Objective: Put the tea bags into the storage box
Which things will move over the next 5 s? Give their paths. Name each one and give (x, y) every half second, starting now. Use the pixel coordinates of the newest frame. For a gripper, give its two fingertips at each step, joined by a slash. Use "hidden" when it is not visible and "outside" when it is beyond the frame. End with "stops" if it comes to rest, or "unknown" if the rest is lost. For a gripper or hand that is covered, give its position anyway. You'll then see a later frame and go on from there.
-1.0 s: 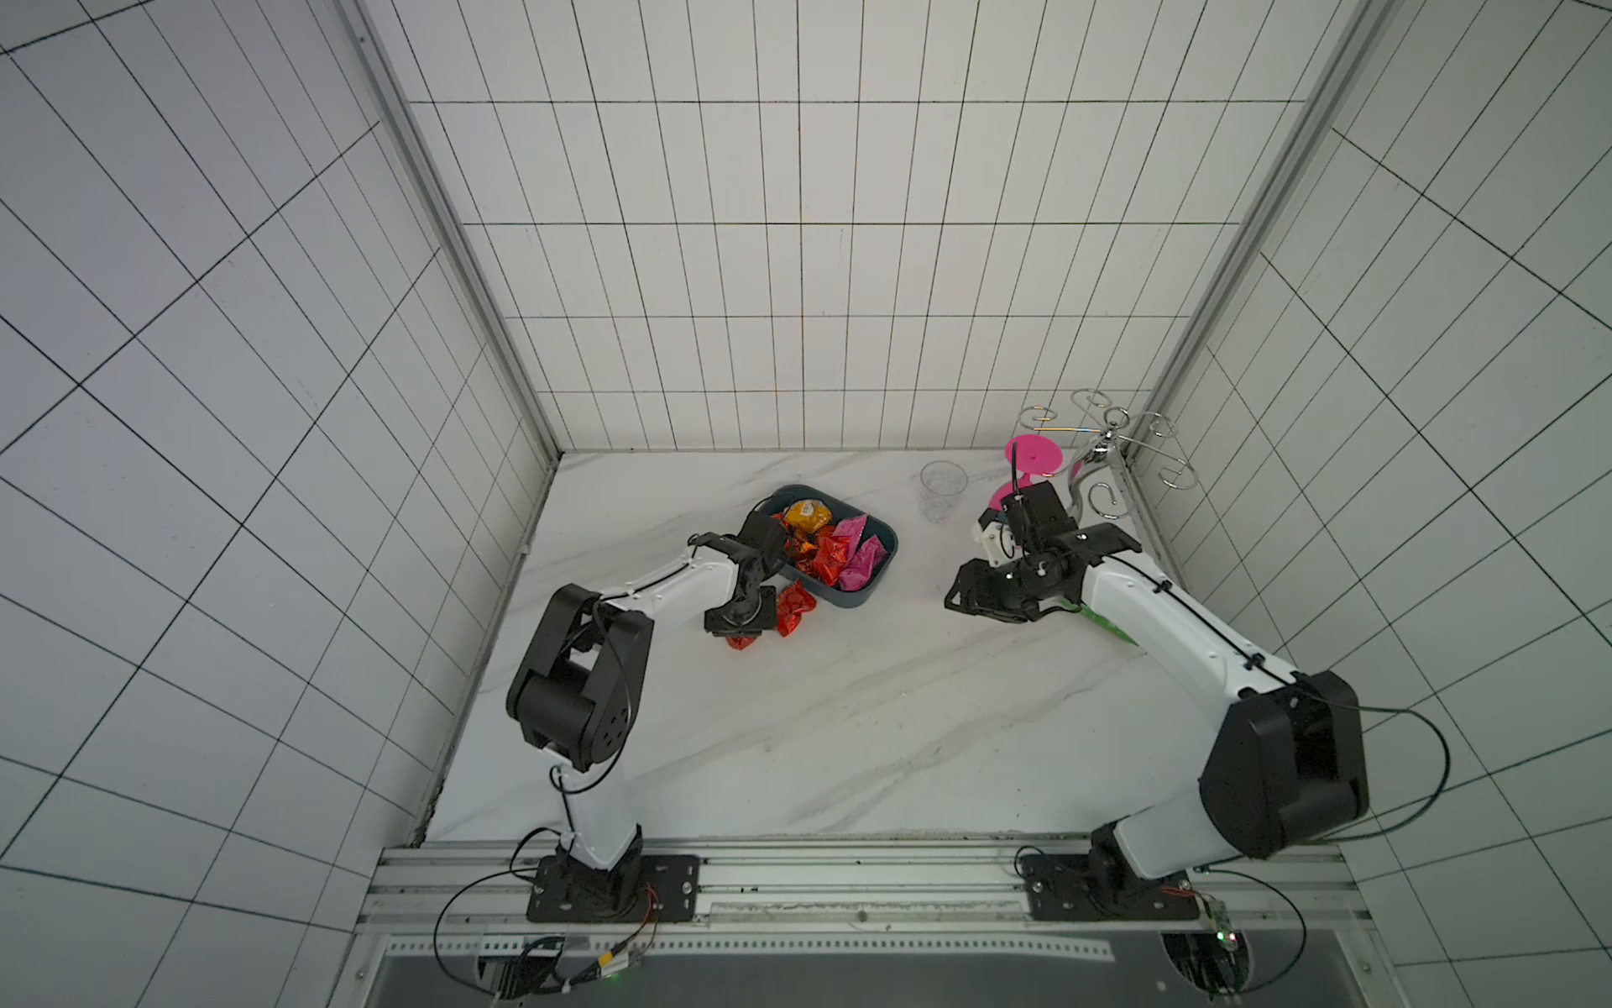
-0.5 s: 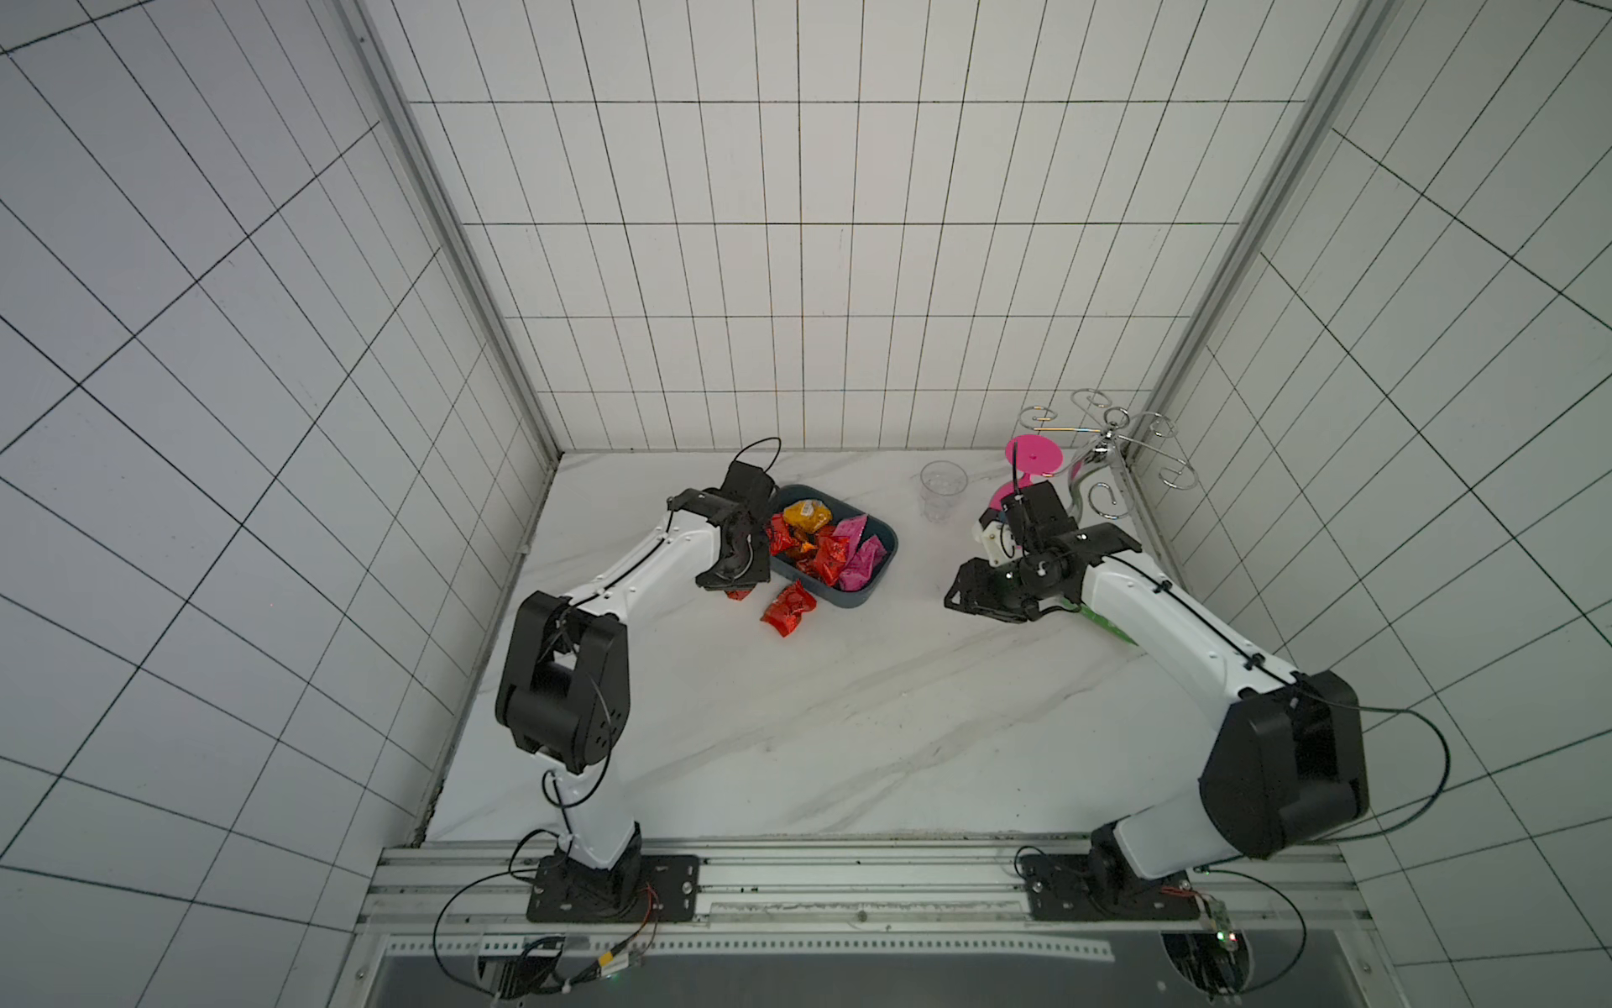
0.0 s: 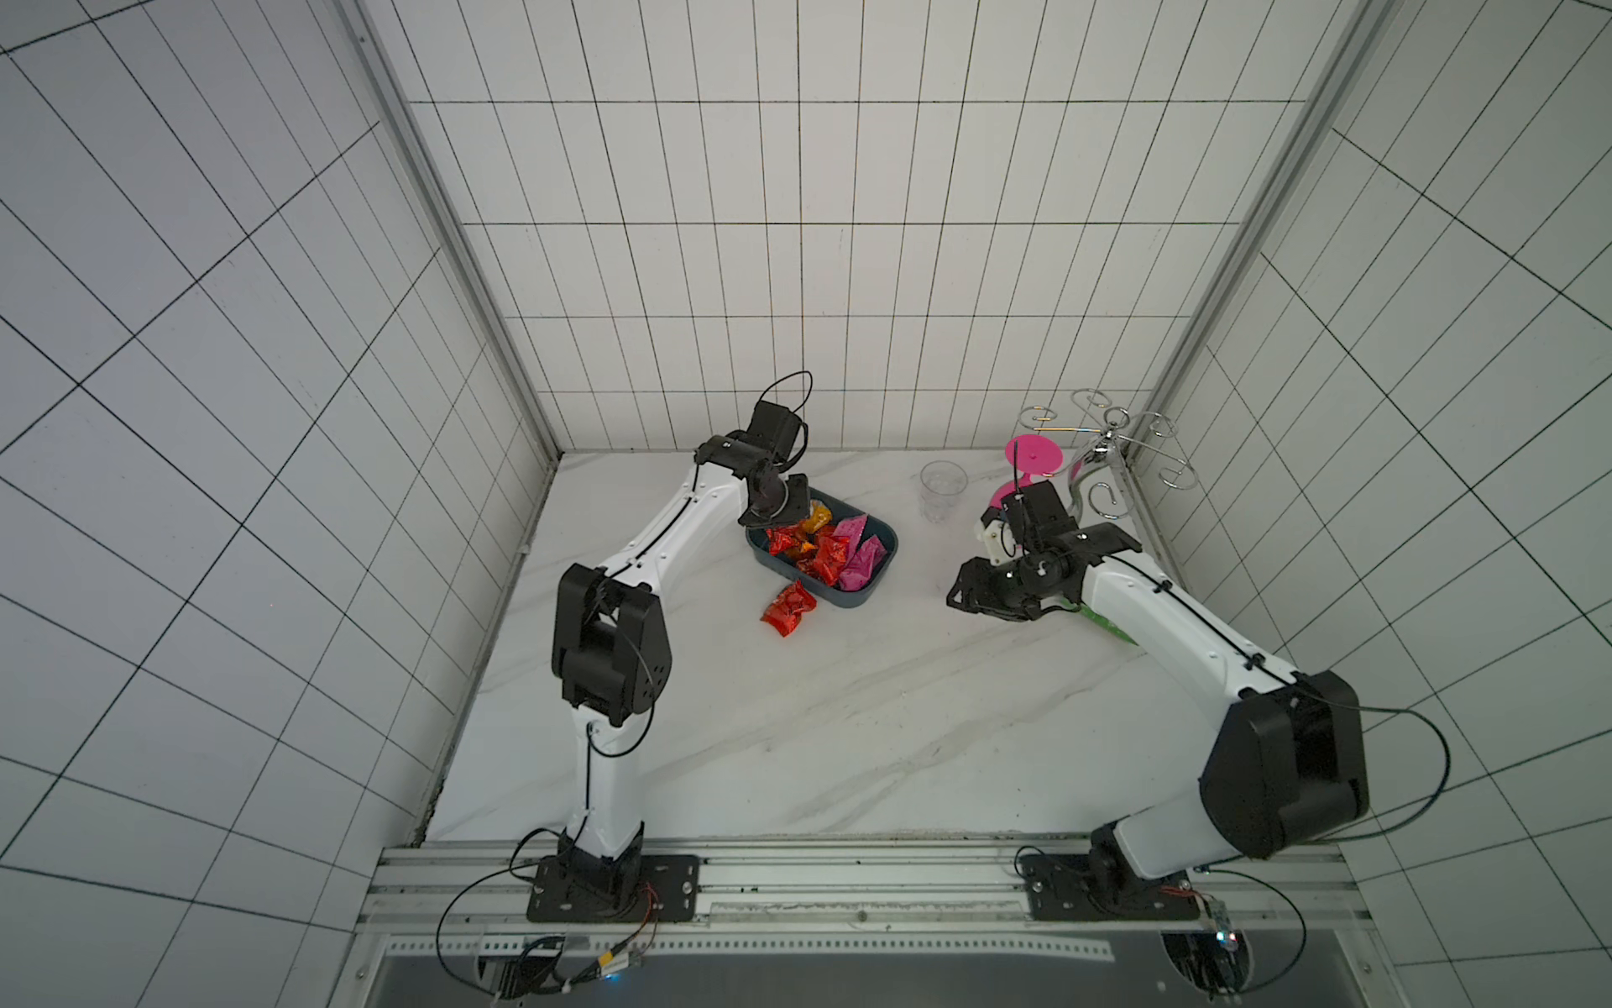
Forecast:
red tea bag: (788, 610) (788, 610) (788, 610) (788, 610) (787, 607) (782, 603) (780, 601) (809, 548) (854, 564) stops
robot's left gripper: (789, 515)/(793, 515) (804, 529)/(824, 527) (762, 523)/(804, 520) (754, 597)/(800, 605) (779, 596)/(820, 612) (786, 600)/(798, 604) (779, 598)/(788, 601) (816, 532)/(826, 534) (868, 553)/(877, 555) (860, 550)/(878, 556) (814, 528)/(868, 541)
robot's right gripper: (948, 601)/(977, 607) (952, 598)/(981, 604) (951, 599)/(979, 605) (947, 599)/(976, 606) (947, 592)/(976, 598) (947, 593)/(976, 599) (946, 592)/(975, 598) (945, 590)/(973, 596) (956, 599)/(986, 605) (968, 595)/(998, 601) (982, 586)/(1015, 589)

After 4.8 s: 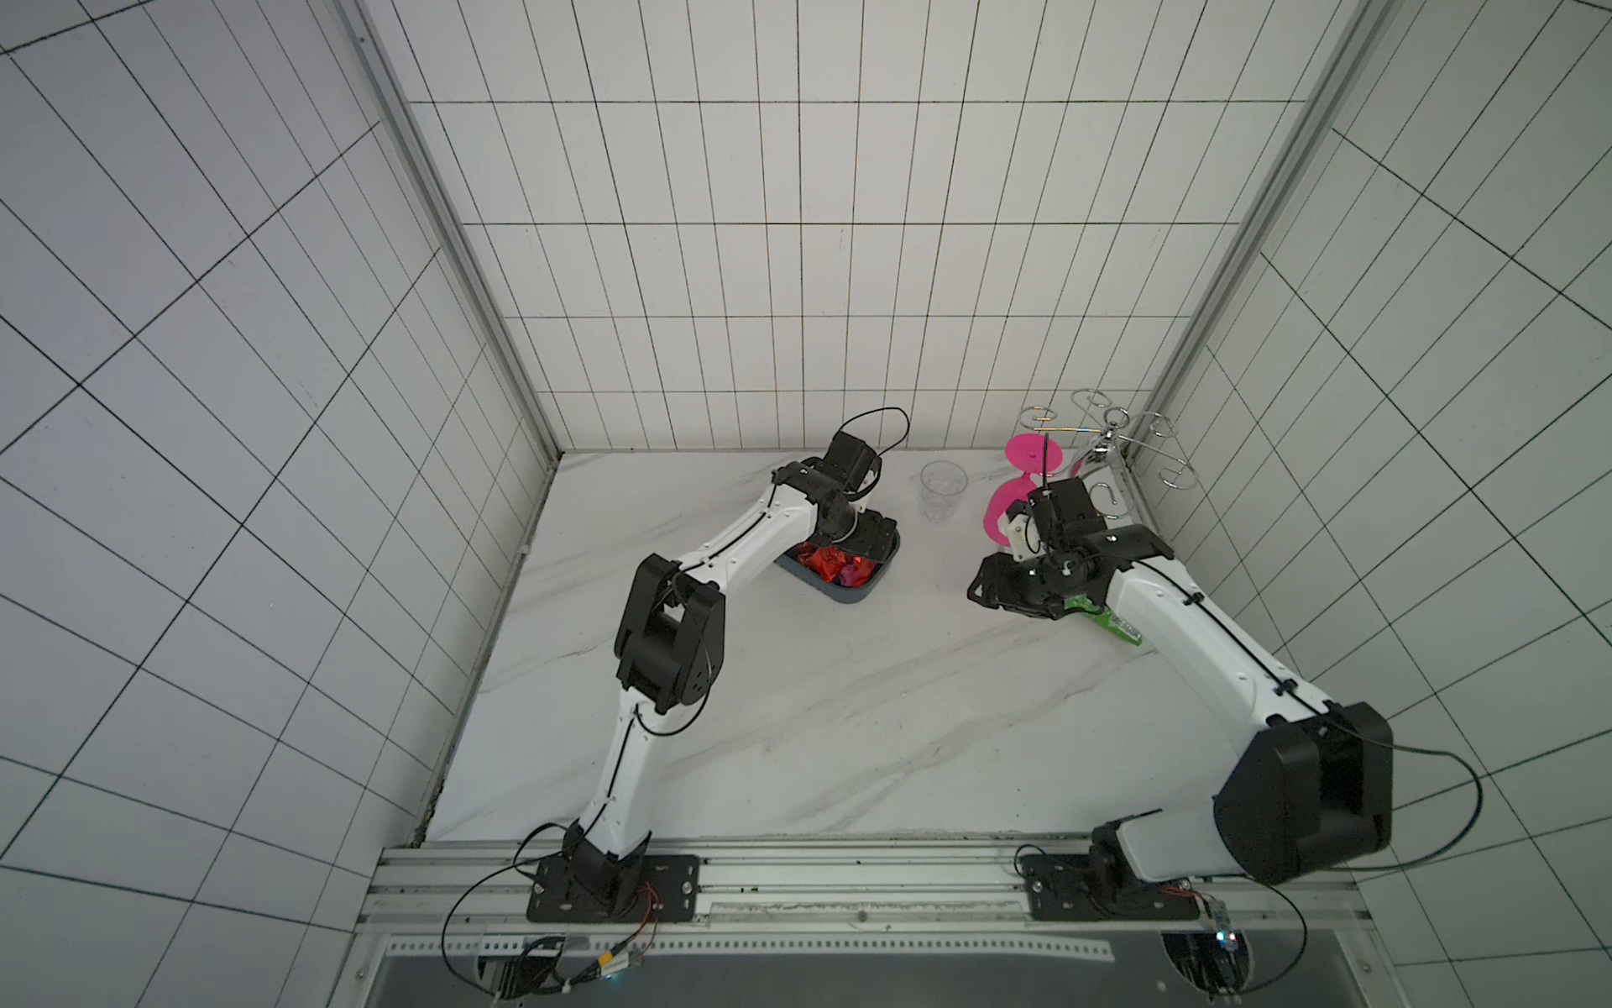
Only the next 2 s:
robot's left gripper: (839, 535)/(888, 549) (749, 505)/(809, 507) (612, 607)/(672, 591) (598, 583)/(655, 566) (602, 581)/(659, 566)
robot's right gripper: (969, 594)/(999, 601) (1016, 580)/(1051, 581) (1077, 572)/(1115, 580) (1061, 576)/(1122, 589) (1059, 573)/(1120, 586)

